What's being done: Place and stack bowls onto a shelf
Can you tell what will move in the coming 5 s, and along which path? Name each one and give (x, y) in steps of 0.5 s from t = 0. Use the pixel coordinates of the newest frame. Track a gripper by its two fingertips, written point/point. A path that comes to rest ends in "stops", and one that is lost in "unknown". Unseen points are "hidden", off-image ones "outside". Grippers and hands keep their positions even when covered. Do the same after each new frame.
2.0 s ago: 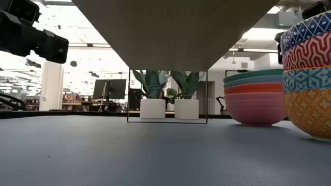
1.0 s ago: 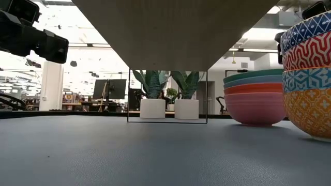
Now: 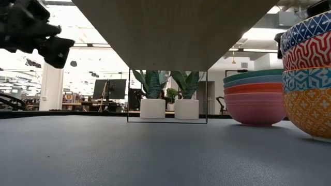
green bowl: (257, 88) (257, 88) (257, 88) (257, 88) (257, 88) (257, 88) (257, 88) (257, 88) (257, 88) (257, 87) (254, 72)
robot's left gripper: (73, 44)/(62, 33) (79, 44)/(74, 30) (84, 56)/(85, 44) (84, 56)/(85, 44) (82, 19)/(81, 6) (89, 3)/outside (92, 1)/outside (94, 3)/outside (94, 5)/outside (94, 7)/outside (94, 8)/outside
robot's right gripper: (267, 39)/(265, 40) (265, 40)/(264, 40) (267, 32)/(265, 33) (264, 23)/(263, 25) (257, 10)/(256, 11) (253, 25)/(253, 25) (249, 40)/(252, 42) (246, 67)/(252, 69) (254, 79)/(260, 81) (258, 82)/(261, 83) (260, 79)/(260, 80)

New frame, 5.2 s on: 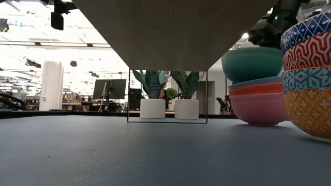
green bowl: (252, 65) (234, 29) hidden hidden hidden hidden hidden hidden hidden hidden hidden
plain blue bowl: (261, 94) (263, 95) (263, 95) (263, 95) (263, 95) (263, 95) (263, 95) (263, 95) (263, 95) (263, 94) (258, 87)
robot's right gripper: (253, 70)/(254, 70) (229, 33)/(230, 34) (200, 19)/(201, 20) (189, 39)/(190, 40) (182, 42)/(182, 43) (178, 39)/(180, 43) (196, 24)/(200, 29) (243, 41)/(249, 43) (269, 74)/(277, 74) (265, 88)/(271, 88) (262, 82)/(262, 82)

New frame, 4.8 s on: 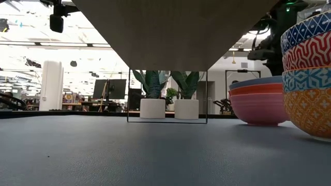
plain blue bowl: (262, 94) (248, 70) (227, 32) hidden hidden hidden hidden hidden hidden hidden hidden
robot's right gripper: (268, 87)/(269, 87) (255, 70)/(256, 70) (228, 28)/(228, 28) (198, 6)/(199, 7) (193, 23)/(193, 23) (189, 24)/(190, 25) (187, 31)/(188, 32) (186, 30)/(187, 32) (183, 29)/(185, 33) (179, 14)/(183, 21) (223, 40)/(227, 43)

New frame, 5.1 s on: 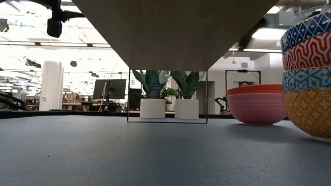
plain red-orange bowl: (258, 101) (259, 100) (260, 100) (259, 99) (259, 99) (251, 85) (253, 92) (251, 88) (252, 89) (257, 99) (253, 98)
pink bowl: (258, 108) (259, 108) (260, 108) (259, 108) (259, 108) (251, 95) (255, 105) (254, 107) (254, 105) (258, 109) (251, 107)
robot's right gripper: (233, 48)/(238, 50) (264, 87)/(271, 87) (261, 91)/(268, 91) (254, 92)/(260, 93) (260, 98)/(262, 98) (255, 85)/(256, 85) (254, 83)/(256, 84) (252, 83)/(254, 83) (253, 82)/(257, 84) (253, 83)/(257, 84) (257, 84)/(257, 84)

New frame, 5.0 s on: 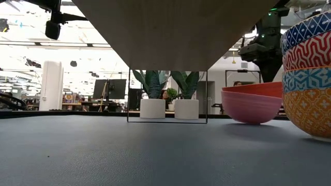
plain red-orange bowl: (253, 98) (239, 52) hidden hidden hidden hidden hidden hidden hidden hidden hidden
robot's right gripper: (257, 84)/(257, 84) (242, 52)/(242, 52) (218, 5)/(218, 5) outside (192, 13)/(192, 13) (190, 20)/(191, 23) (188, 15)/(189, 19) (194, 21)/(195, 22) (227, 53)/(230, 53) (241, 93)/(247, 95) (245, 100)/(247, 100)

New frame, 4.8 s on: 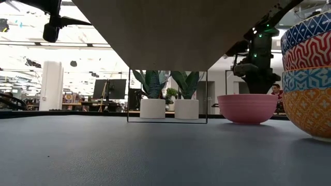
pink bowl: (247, 108) (245, 105) (223, 54) hidden hidden hidden hidden hidden hidden hidden hidden
robot's right gripper: (244, 99)/(249, 101) (246, 103)/(246, 103) (229, 59)/(230, 59) outside outside (192, 5)/(192, 6) (189, 10)/(190, 14) (188, 4)/(189, 8) outside (183, 13)/(183, 13) (188, 8)/(188, 10)

